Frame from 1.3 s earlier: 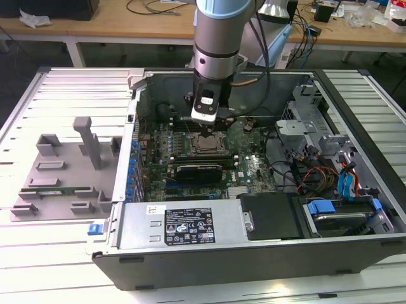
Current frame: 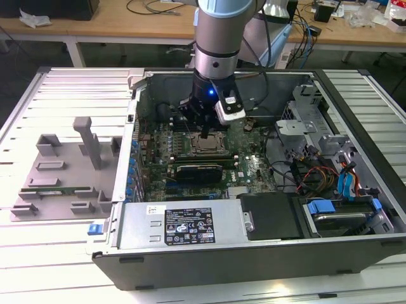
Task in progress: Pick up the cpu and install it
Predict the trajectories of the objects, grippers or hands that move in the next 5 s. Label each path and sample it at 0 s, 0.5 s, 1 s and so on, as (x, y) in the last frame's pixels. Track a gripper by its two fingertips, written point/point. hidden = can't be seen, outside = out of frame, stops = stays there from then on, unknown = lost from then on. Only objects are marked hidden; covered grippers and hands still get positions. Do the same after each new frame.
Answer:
gripper: (205, 137)/(205, 137) (205, 138)/(204, 137) (205, 138)/(205, 138) (207, 139)/(206, 139) (202, 140)/(202, 140) (199, 142)/(198, 142) (197, 144)/(196, 144) stops

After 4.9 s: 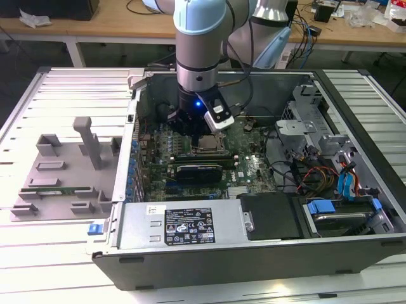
gripper: (195, 145)/(195, 145) (196, 141)/(195, 141) (196, 139)/(195, 139) (207, 139)/(207, 139) (211, 136)/(211, 136) (209, 136)/(209, 136) (209, 135)/(209, 135) (209, 135)/(209, 135) (209, 135)/(209, 135) (209, 133)/(209, 133) (210, 129)/(210, 129)

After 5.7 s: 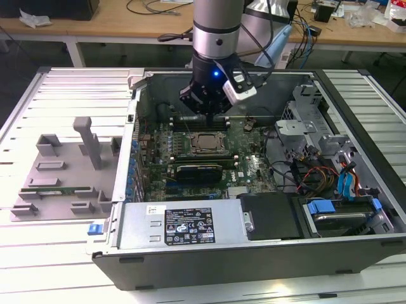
thin metal CPU socket lever: (187, 125) (187, 125) (187, 125) (187, 125) (187, 125) (187, 125) (187, 125) (187, 124) (195, 125) (201, 126) (203, 126)
gripper: (209, 126)/(209, 126) (195, 126)/(195, 126) (186, 127)/(186, 127) (181, 127)/(181, 127) (177, 121)/(177, 121) (175, 116)/(175, 116) (175, 116)/(175, 116) (179, 115)/(179, 115) (188, 115)/(188, 115) (200, 116)/(199, 116) (201, 117)/(201, 117)

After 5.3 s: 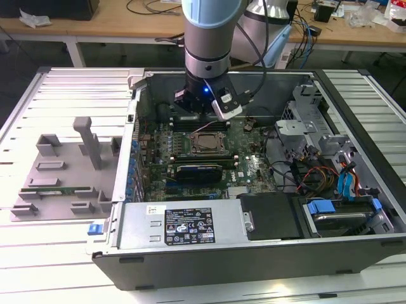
gripper: (202, 120)/(202, 120) (204, 123)/(204, 123) (205, 125)/(205, 125) (207, 127)/(206, 127) (208, 130)/(207, 130) (208, 131)/(208, 131) (208, 129)/(208, 129) (208, 129)/(207, 129) stops

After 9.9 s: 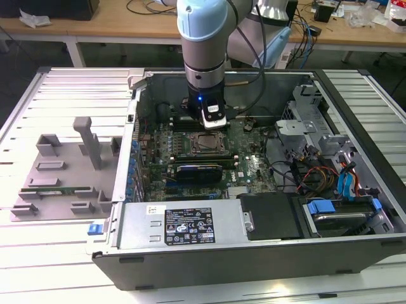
gripper: (209, 131)/(208, 131) (209, 132)/(209, 132) (211, 132)/(210, 132) (212, 131)/(212, 131) (212, 128)/(212, 128) (213, 130)/(212, 130) (213, 137)/(213, 137) (213, 137)/(213, 137) (213, 137)/(212, 137) (212, 138)/(212, 138) (212, 141)/(212, 141)

